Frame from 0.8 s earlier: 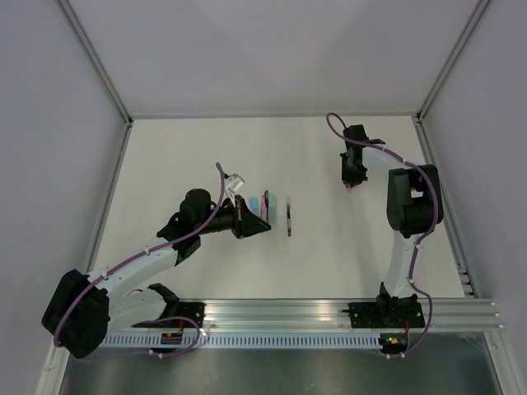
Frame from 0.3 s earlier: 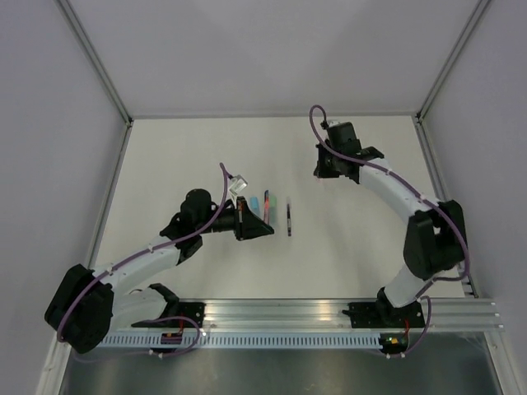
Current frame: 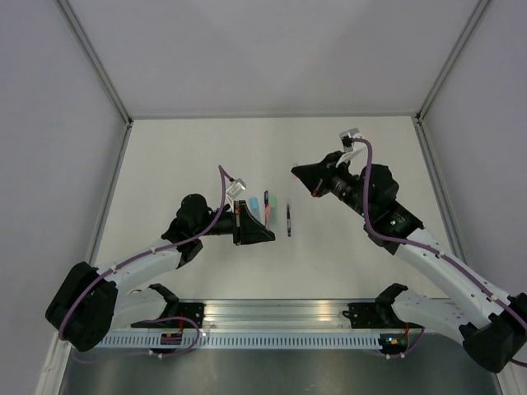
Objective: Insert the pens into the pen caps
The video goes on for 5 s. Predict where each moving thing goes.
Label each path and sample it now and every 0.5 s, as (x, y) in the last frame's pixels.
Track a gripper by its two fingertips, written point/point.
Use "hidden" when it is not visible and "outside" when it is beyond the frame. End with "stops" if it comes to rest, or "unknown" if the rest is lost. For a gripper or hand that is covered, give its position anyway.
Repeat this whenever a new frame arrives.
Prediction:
clear pink pen cap: (296, 170) (276, 185) (267, 193) (268, 195) (269, 197) (270, 203) (270, 212) (268, 213) stops
robot's right gripper: (296, 168)/(296, 168) (274, 184)/(274, 184) (266, 194)/(266, 194) (268, 193)/(268, 193) (271, 196)/(271, 196) (272, 201)/(272, 201) (269, 212)/(269, 212) (268, 219)/(271, 217) (266, 210)/(275, 204) (258, 198)/(267, 193) (257, 198)/(257, 198)

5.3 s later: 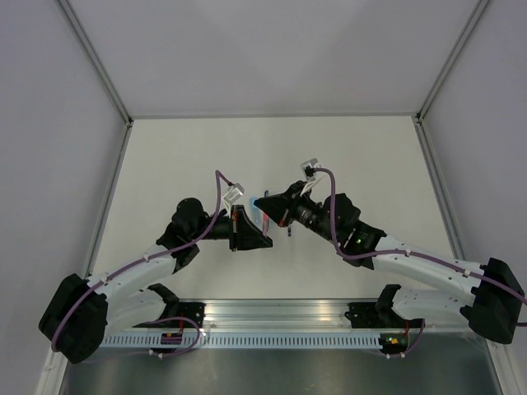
pink highlighter pen: (265, 228) (269, 221) (272, 212) (270, 201) (260, 184) (253, 194) (245, 204) (238, 214) (247, 220) stops
clear pink pen cap: (266, 211) (271, 204) (275, 196) (273, 185) (261, 168) (252, 179) (244, 191) (236, 203) (246, 208) stops
robot's left gripper: (272, 240)/(272, 240) (274, 232)/(274, 232) (280, 220)/(280, 220) (276, 221)/(276, 221) (267, 196)/(267, 196) (253, 206)/(253, 206) (240, 221)/(240, 221) (241, 228)/(243, 227) (237, 222)/(247, 220) (233, 194)/(252, 198) (230, 200)/(247, 209)
robot's right gripper: (258, 201)/(258, 201) (261, 193)/(261, 193) (273, 182)/(273, 182) (276, 185)/(276, 185) (257, 198)/(267, 198) (286, 194)/(300, 195) (298, 210)/(315, 209) (299, 210)/(316, 209) (296, 212)/(314, 209) (287, 214)/(314, 210) (299, 208)/(326, 207)

